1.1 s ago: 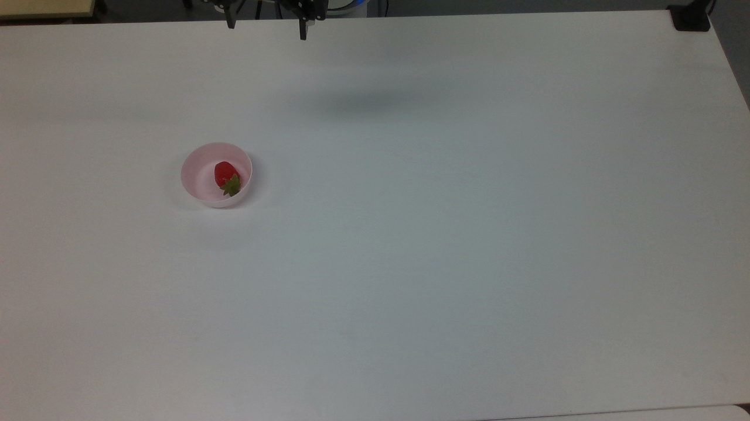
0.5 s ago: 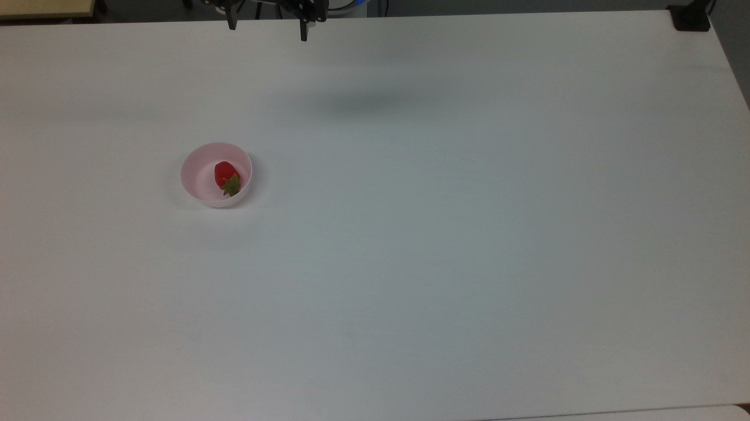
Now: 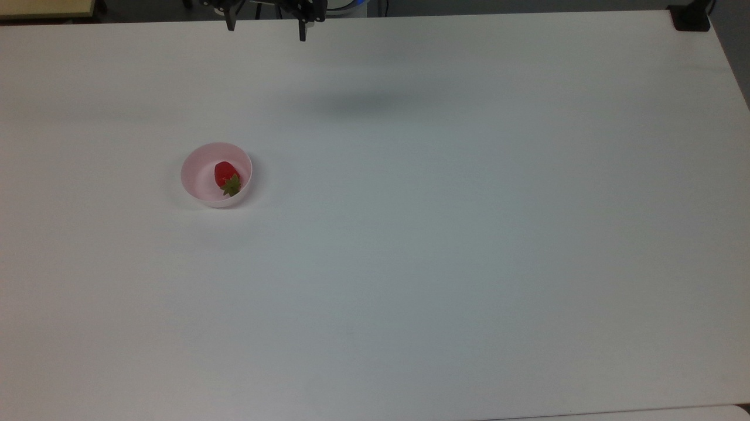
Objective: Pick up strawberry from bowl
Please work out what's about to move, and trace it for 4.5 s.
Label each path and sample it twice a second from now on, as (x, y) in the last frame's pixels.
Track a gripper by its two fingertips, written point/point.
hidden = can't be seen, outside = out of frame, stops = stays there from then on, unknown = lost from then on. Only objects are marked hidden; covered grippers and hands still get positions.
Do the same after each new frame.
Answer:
red toy strawberry: (227, 178) (227, 178) (227, 178) (227, 178) (223, 179) (202, 164) (137, 153) (115, 182) stops
gripper: (235, 27)/(298, 37) (184, 79)/(245, 80) (181, 153)/(232, 149) (191, 176)/(234, 172) (203, 188)/(235, 184) (192, 172)/(217, 170) (128, 160)/(154, 160) (101, 184)/(129, 186) (97, 167)/(155, 173) (235, 94)/(297, 102)

